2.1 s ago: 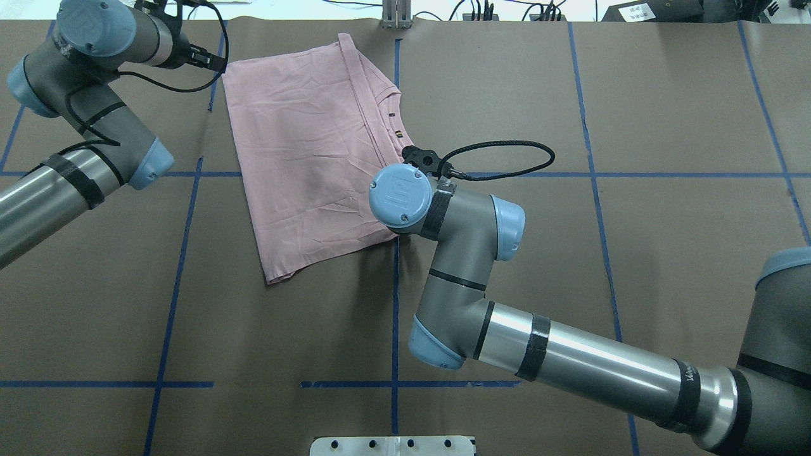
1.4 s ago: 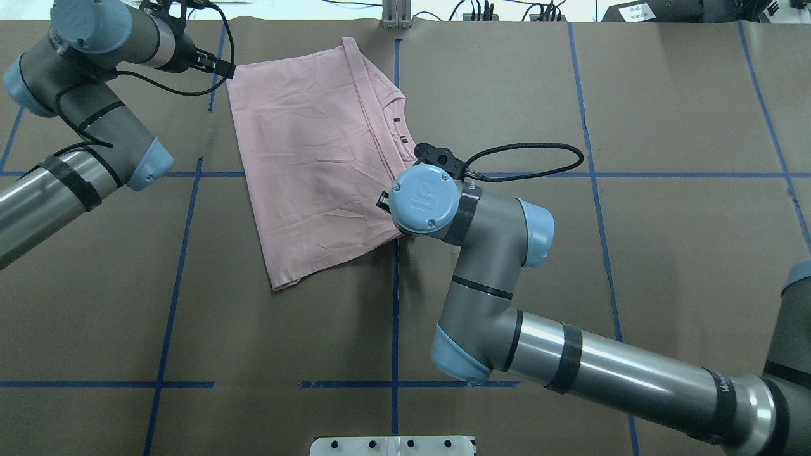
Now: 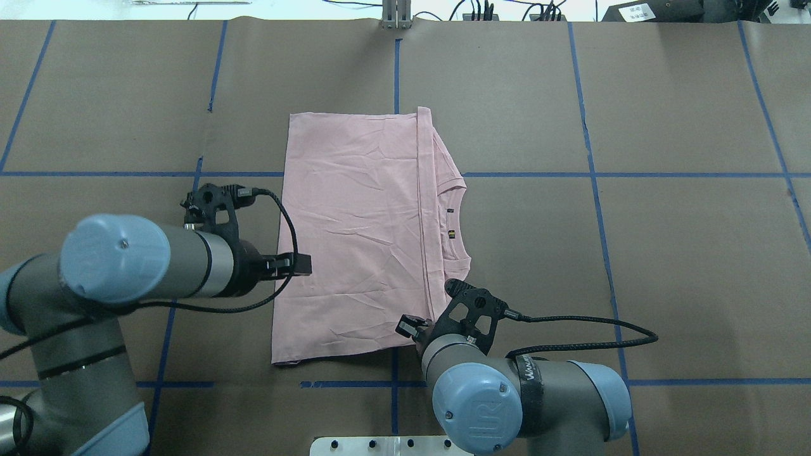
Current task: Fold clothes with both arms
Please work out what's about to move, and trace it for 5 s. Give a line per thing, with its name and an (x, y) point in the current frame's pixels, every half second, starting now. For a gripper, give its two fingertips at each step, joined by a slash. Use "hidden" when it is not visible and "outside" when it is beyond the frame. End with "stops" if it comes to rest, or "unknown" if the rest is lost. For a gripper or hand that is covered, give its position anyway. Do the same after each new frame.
pink shirt: (364, 233) (364, 233) (364, 233) (366, 234) (366, 234) (366, 234) (370, 239) (379, 259) (387, 300) (389, 273) (382, 255)
robot's left gripper: (259, 267)/(306, 263) (267, 329)/(299, 321) (270, 353)/(301, 346) (272, 359)/(301, 352) (275, 359)/(301, 353) (280, 359)/(298, 355) (291, 356)/(293, 356) (296, 359)/(297, 359) (293, 375)/(295, 374) (300, 303)/(302, 302) (302, 229)/(304, 229)
robot's right gripper: (426, 325)/(428, 326) (428, 324)/(431, 326) (429, 324)/(431, 325) (431, 324)/(433, 325) (431, 324)/(434, 325) (432, 324)/(435, 326) (438, 326)/(440, 327) (446, 342)/(449, 343) (467, 375)/(470, 376) (465, 336)/(468, 337) (450, 257)/(453, 258)

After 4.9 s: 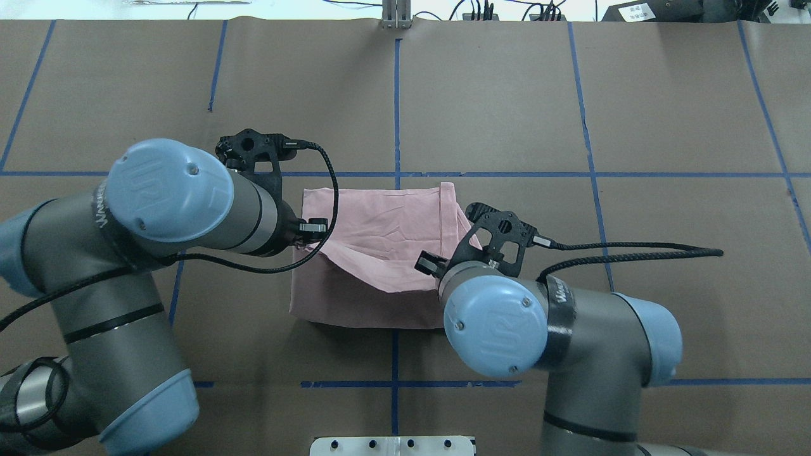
pink shirt: (383, 258) (378, 235) (377, 229) stops
robot's left gripper: (301, 239)/(303, 239) (304, 168)/(305, 168) (257, 108)/(287, 114) (219, 96)/(264, 109) (61, 41)/(110, 72) outside outside outside outside outside outside
robot's right gripper: (452, 270)/(455, 271) (444, 190)/(448, 192) (448, 123)/(480, 129) (482, 101)/(528, 105) (665, 87)/(712, 80) outside outside outside outside outside outside

